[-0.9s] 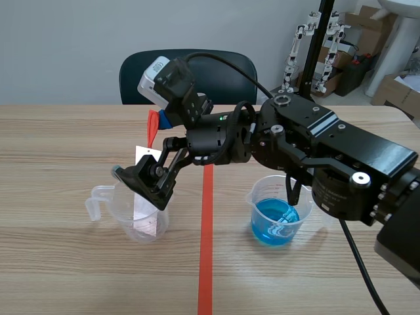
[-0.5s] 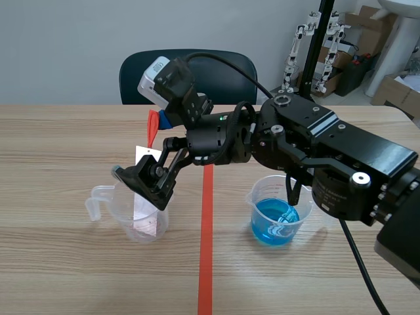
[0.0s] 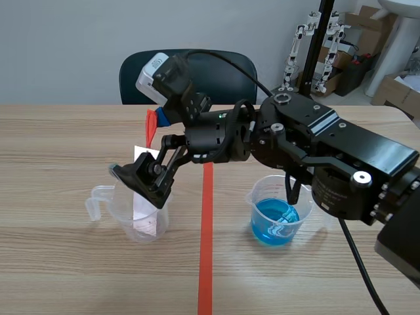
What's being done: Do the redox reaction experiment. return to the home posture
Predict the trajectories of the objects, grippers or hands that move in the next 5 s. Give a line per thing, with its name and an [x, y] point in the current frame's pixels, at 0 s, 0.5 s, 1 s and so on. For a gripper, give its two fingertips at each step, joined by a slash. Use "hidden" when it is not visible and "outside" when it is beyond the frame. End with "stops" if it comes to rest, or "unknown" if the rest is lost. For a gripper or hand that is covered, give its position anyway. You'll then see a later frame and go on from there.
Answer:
robot's left gripper: outside [4, 300]/outside [51, 242]/[104, 298] [65, 198]/[114, 246] [74, 157]/[129, 204] [80, 138]/[139, 188] [77, 137]/[137, 186] [65, 152]/[125, 202] [63, 166]/[122, 216] stops
robot's right gripper: [114, 162]/[150, 119] [99, 89]/[149, 39] [209, 85]/[259, 46] [301, 82]/[359, 44] [366, 60]/outside [371, 105]/outside [358, 184]/outside [338, 210]/[390, 119] [336, 203]/[388, 109] [324, 205]/[376, 102] [347, 190]/[407, 105]

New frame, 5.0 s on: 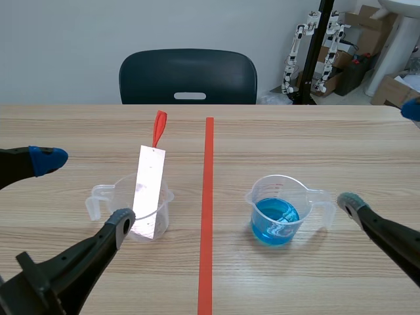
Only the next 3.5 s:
robot's right gripper: [347, 190]/[407, 105] [351, 209]/[408, 129] stops

